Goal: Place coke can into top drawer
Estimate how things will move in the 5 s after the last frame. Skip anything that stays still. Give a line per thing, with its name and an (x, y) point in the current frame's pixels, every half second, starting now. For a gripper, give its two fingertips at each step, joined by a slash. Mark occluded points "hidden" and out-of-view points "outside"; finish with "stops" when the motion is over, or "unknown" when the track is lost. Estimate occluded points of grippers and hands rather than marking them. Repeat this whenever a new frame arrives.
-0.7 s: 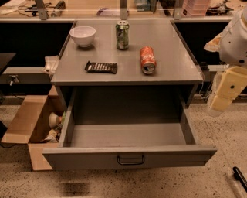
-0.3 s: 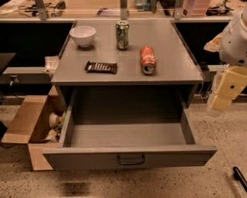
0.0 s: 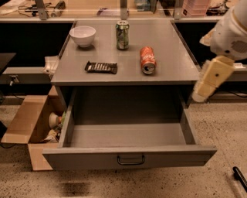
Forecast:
robot gripper: (197, 99)/(201, 41) (186, 90)/(198, 40) (174, 79)/(194, 39) (161, 68)/(188, 38) (153, 62)/(185, 40) (147, 58)/(184, 44) (143, 56)/(183, 47) (141, 54)/(182, 50) (138, 53)/(180, 52) (133, 55)/(173, 53) (134, 58)/(163, 56)

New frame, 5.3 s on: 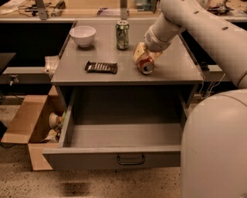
red coke can: (144, 61) (145, 56) (145, 52) (145, 54) (140, 67) (136, 81) (131, 97) (130, 107) (132, 123) (132, 129) (133, 129)
robot gripper: (137, 61)/(155, 57) (137, 57)/(152, 53) (138, 54)/(150, 49) (138, 56)/(147, 51) (134, 72)/(142, 65) (130, 87)/(138, 80) (126, 104)/(134, 95) (127, 114)/(134, 105) (129, 130)/(135, 121) (129, 136)/(135, 125) (129, 137)/(137, 121)

